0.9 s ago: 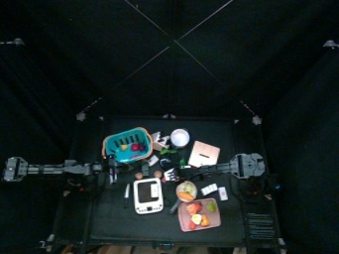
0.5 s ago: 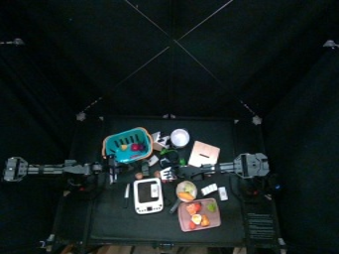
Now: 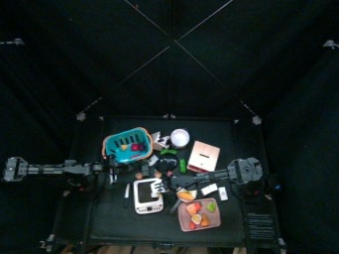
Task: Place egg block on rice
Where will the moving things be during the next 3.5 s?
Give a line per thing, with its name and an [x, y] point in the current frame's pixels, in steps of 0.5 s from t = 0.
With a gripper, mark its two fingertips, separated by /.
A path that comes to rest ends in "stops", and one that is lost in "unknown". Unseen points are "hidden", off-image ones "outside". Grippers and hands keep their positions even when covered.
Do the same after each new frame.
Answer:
robot's right gripper: [155, 186]/[162, 184] [152, 192]/[159, 190] [151, 192]/[159, 190] [150, 190]/[158, 188] [150, 190]/[158, 188] [149, 190]/[159, 187] [149, 188]/[159, 185] [151, 188]/[157, 186]

